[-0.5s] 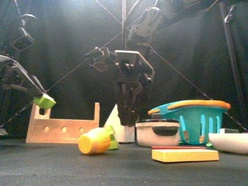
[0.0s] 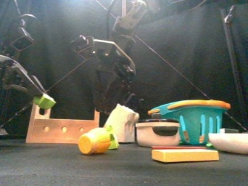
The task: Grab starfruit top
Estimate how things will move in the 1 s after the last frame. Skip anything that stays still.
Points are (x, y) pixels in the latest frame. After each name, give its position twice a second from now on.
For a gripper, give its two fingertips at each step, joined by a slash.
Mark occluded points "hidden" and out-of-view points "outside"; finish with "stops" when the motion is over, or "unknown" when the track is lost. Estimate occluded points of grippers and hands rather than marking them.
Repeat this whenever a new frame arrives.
right gripper: (100, 112)/(112, 114) (100, 128)/(110, 128) (104, 141)/(113, 139)

